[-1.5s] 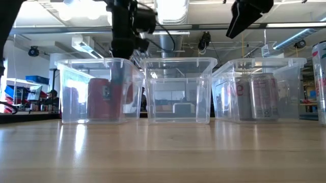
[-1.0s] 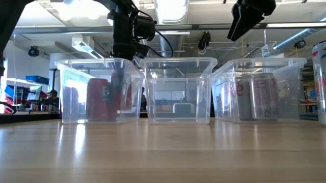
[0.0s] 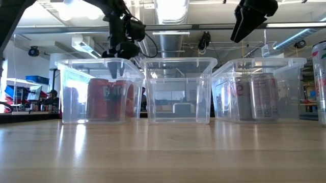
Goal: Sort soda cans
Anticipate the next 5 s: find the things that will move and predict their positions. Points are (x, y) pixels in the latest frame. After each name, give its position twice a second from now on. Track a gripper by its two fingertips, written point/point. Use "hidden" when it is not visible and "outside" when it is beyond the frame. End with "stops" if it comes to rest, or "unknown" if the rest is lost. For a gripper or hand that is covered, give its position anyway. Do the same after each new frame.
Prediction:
left gripper: (114, 79)/(121, 76) (116, 79)/(124, 77) (119, 78)/(127, 78) (122, 78)/(129, 79) (132, 80)/(138, 80) (136, 80)/(141, 79) (112, 65)/(122, 66) (94, 61)/(106, 62) (88, 69)/(101, 71) (84, 78)/(96, 79) (82, 85)/(94, 86)
right gripper: (231, 40)/(237, 43) (231, 40)/(237, 43) (231, 40)/(238, 44) (231, 40)/(238, 44) (232, 40)/(238, 44) (232, 40)/(239, 44) (233, 40)/(239, 44) (233, 43)/(240, 48) (234, 47)/(241, 52) (235, 52)/(242, 58) (238, 61)/(245, 66)

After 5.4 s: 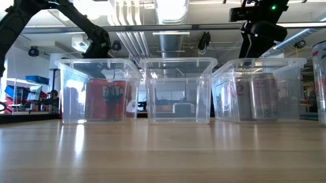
orange-red soda can: (72, 103) (72, 103) (73, 103) (76, 103) (80, 103) (80, 103) (80, 103) (80, 103) (80, 102) (90, 75) (103, 42)
left gripper: (81, 87)/(94, 89) (81, 87)/(94, 89) (81, 87)/(94, 89) (83, 88)/(96, 89) (82, 86)/(96, 87) (77, 84)/(93, 86) (77, 92)/(93, 93) (76, 97)/(92, 98) (76, 97)/(90, 98) (89, 72)/(94, 72) (104, 41)/(100, 39)
right gripper: (238, 62)/(245, 67) (238, 62)/(245, 67) (238, 62)/(245, 67) (238, 62)/(245, 67) (238, 62)/(245, 67) (238, 62)/(245, 67) (238, 62)/(245, 67) (238, 62)/(245, 67) (238, 62)/(245, 67) (235, 58)/(241, 64) (231, 53)/(237, 59)

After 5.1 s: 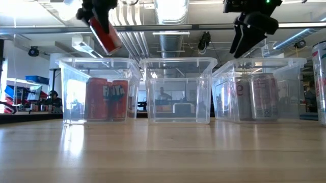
orange-red soda can: (105, 36) (110, 46) (114, 66) (116, 78) (116, 85) (116, 90) (116, 94) (116, 98) stops
left gripper: (107, 35)/(101, 33) (109, 45)/(104, 43) (111, 63)/(107, 60) (113, 77)/(114, 73) (111, 85)/(115, 81) (112, 77)/(116, 73) (114, 65)/(117, 61) (115, 54)/(119, 50) outside outside outside
right gripper: (230, 52)/(236, 58) (228, 50)/(234, 55) (225, 45)/(231, 48) (225, 43)/(230, 47) (225, 43)/(230, 47) (223, 39)/(228, 43) (222, 34)/(226, 37) (221, 29)/(224, 32) (250, 19)/(253, 21) (277, 16)/(280, 17) (299, 23)/(305, 22)

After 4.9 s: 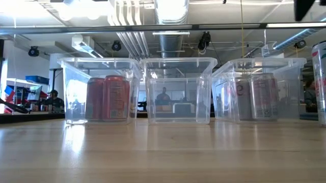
tall white Celsius can: (324, 83) (324, 83) (323, 84) (323, 84) (322, 79) (269, 34) (212, 23) (175, 52) (177, 67) (178, 81) (182, 95)
right gripper: (296, 20)/(299, 21) (311, 33)/(325, 24) (312, 44)/(325, 38) (313, 55)/(325, 52) (313, 52)/(325, 50) outside outside (172, 43)/(186, 40) (169, 54)/(186, 51) (165, 64)/(186, 63) (164, 67)/(185, 68)

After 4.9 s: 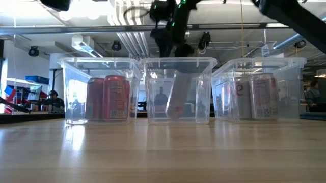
tall white Celsius can: (180, 93) (193, 107) (189, 110) (181, 106) (175, 100) (182, 75) (192, 45) (222, 41) (244, 50) (237, 49) (232, 37)
clear plastic bin: (179, 90) (181, 90) (182, 90) (183, 85) (185, 79) (177, 61) (166, 39) (180, 38) (196, 49) (187, 45) (179, 26)
right gripper: (163, 72)/(185, 72) (166, 46)/(182, 51) (175, 50)/(185, 54) (179, 53)/(186, 56) (182, 56)/(185, 56) outside outside outside outside outside outside

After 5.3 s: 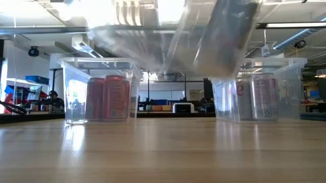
tall white Celsius can: (228, 28) (246, 8) (275, 36) (264, 73) (265, 73) (261, 70) (259, 70) (223, 73) (235, 74) (250, 74) (231, 75)
clear plastic bin: (176, 15) (194, 5) (247, 36) (244, 58) (237, 60) (221, 63) (216, 64) (225, 68) (230, 66) (230, 64) (199, 62)
left gripper: outside outside (166, 9)/(178, 6) (164, 30)/(178, 36) (148, 34)/(162, 34) (123, 24)/(131, 20) (149, 50)/(154, 32) (199, 75)/(211, 34) (185, 91)/(193, 68) (164, 86)/(171, 80) (188, 79)/(192, 73)
right gripper: outside outside outside outside outside outside outside (288, 12)/(294, 15) outside outside (266, 45)/(279, 47)

